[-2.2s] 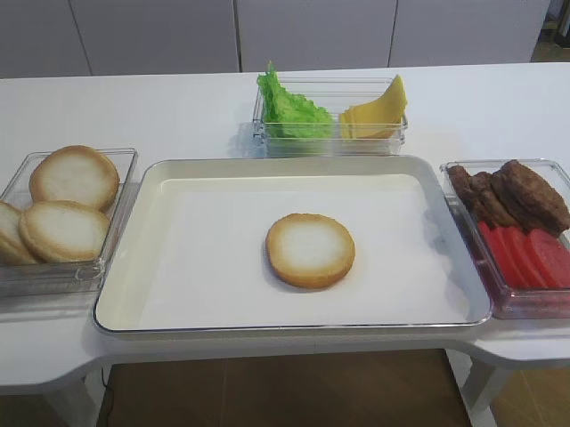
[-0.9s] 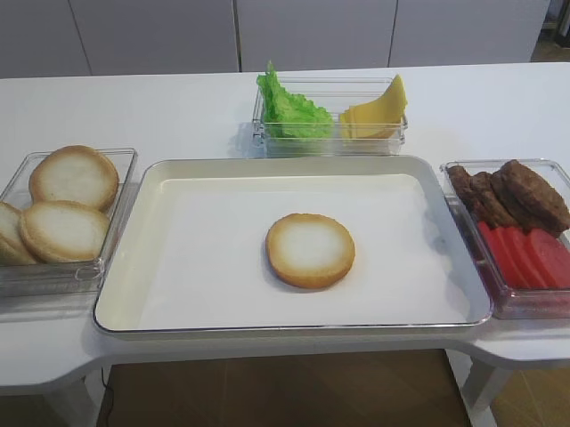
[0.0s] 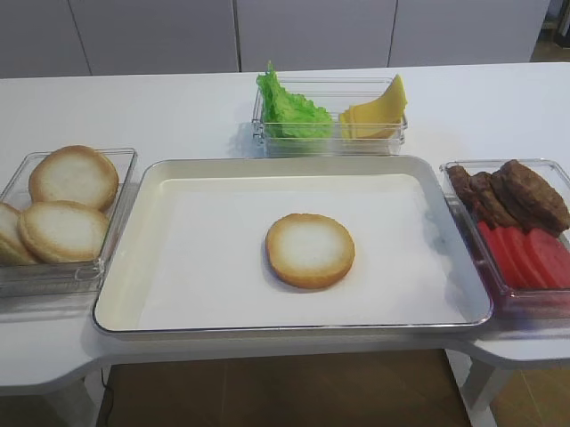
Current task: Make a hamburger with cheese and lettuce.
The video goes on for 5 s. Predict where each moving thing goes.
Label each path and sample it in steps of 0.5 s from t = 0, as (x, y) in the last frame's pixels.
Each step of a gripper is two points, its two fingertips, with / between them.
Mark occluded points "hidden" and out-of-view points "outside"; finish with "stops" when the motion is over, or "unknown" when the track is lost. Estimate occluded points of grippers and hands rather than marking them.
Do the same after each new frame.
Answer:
green lettuce leaf: (295, 107) (295, 107) (295, 107) (295, 107) (295, 107) (295, 107) (294, 107) (293, 107) (291, 106) (288, 105) (285, 95)
robot's right gripper: outside outside outside (321, 5)/(347, 15) (282, 43)/(305, 55) (266, 68)/(289, 78) (269, 72)/(291, 81) (274, 82)/(293, 88) (282, 85)/(284, 86) (281, 87)/(282, 88) (280, 82)/(282, 83)

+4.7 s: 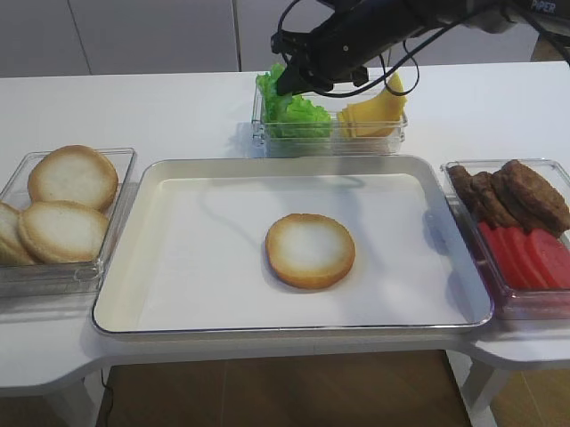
green lettuce leaf: (288, 104) (284, 91) (287, 60) (325, 19) (385, 19) (431, 144) (387, 168) (372, 180) (364, 194) (347, 205) (331, 210)
robot's right gripper: (281, 89)/(282, 89) (280, 72)/(282, 73) (288, 41)/(290, 42) outside outside (437, 106)/(439, 107) (382, 142)/(384, 142) (380, 146)/(383, 146) (368, 167)/(370, 167) (333, 184)/(335, 184) (317, 186)/(319, 187)

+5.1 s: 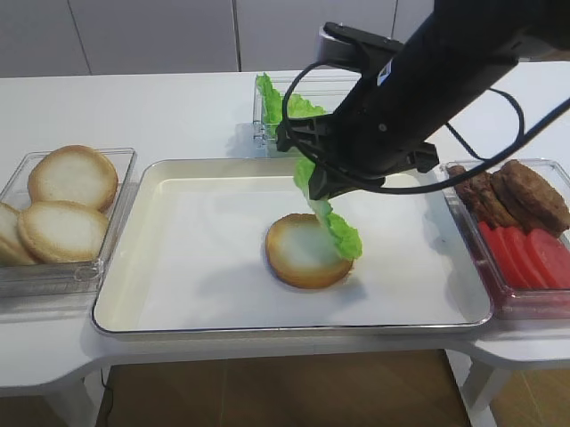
green lettuce leaf: (330, 213) (324, 225) (319, 238) (311, 247) (305, 248) stops
robot's right gripper: (314, 192)/(316, 192) (301, 207)/(303, 207) (291, 218)/(303, 220) (280, 217)/(312, 222) (301, 200)/(336, 203) (496, 153)/(536, 151) outside outside stops

